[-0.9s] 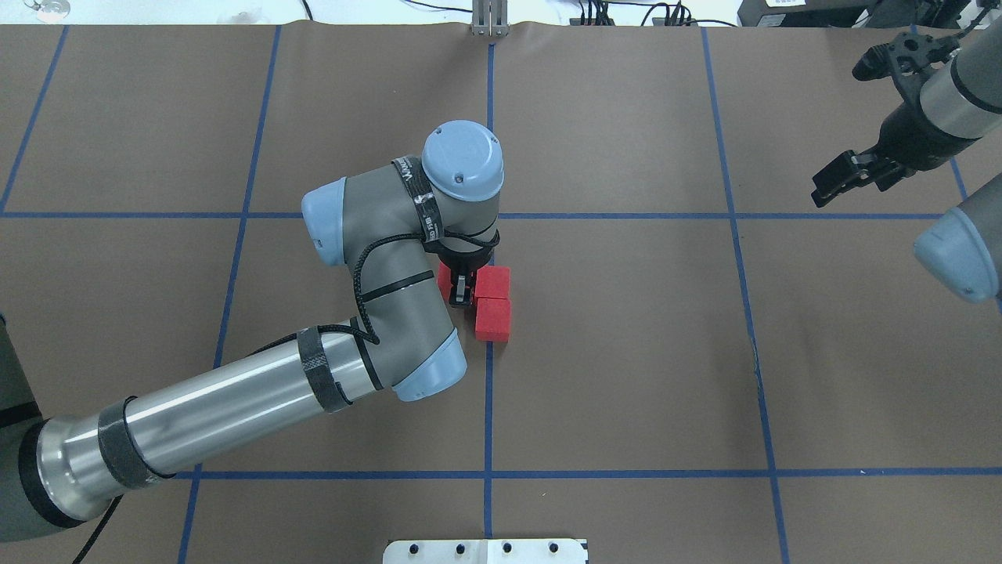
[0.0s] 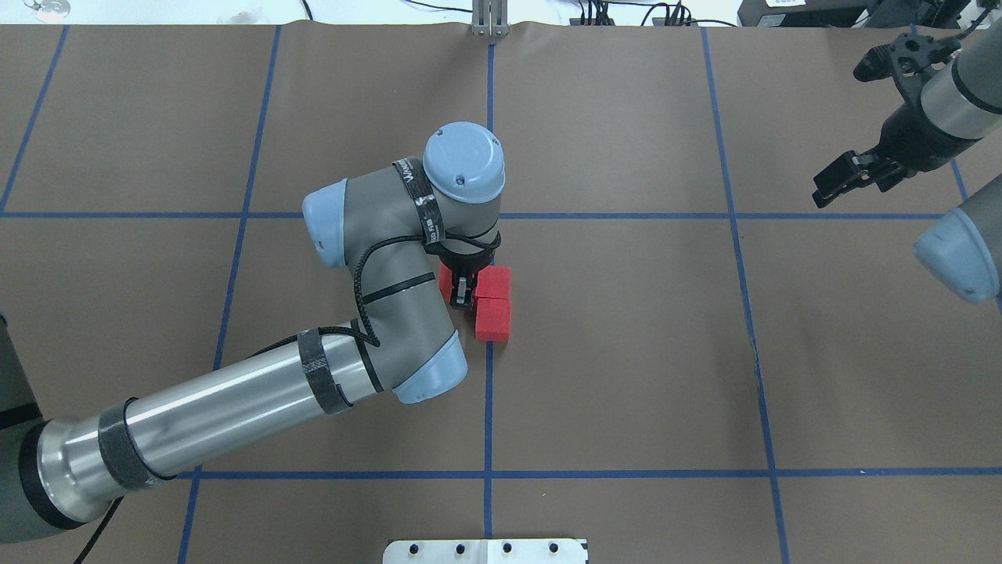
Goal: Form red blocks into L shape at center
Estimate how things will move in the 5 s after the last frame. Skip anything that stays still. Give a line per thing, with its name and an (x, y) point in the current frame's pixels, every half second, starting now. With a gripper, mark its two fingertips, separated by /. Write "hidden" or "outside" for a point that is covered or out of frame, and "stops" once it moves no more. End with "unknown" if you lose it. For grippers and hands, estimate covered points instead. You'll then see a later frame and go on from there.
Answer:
robot's left gripper: (464, 300)/(469, 269) (466, 305)/(471, 274) (467, 306)/(472, 275) (467, 305)/(472, 273) (468, 302)/(473, 270) (468, 309)/(475, 260) (464, 310)/(471, 257) (438, 283)/(455, 227) (326, 265)/(374, 219) (141, 259)/(213, 231) outside/(33, 192)
robot's right gripper: (819, 201)/(878, 186) (819, 201)/(878, 186) (819, 201)/(878, 186) (819, 201)/(878, 186) (819, 201)/(878, 186) (819, 202)/(877, 186) (818, 201)/(876, 185) (816, 193)/(875, 177) (828, 180)/(889, 163) (880, 175)/(945, 161) (981, 165)/outside

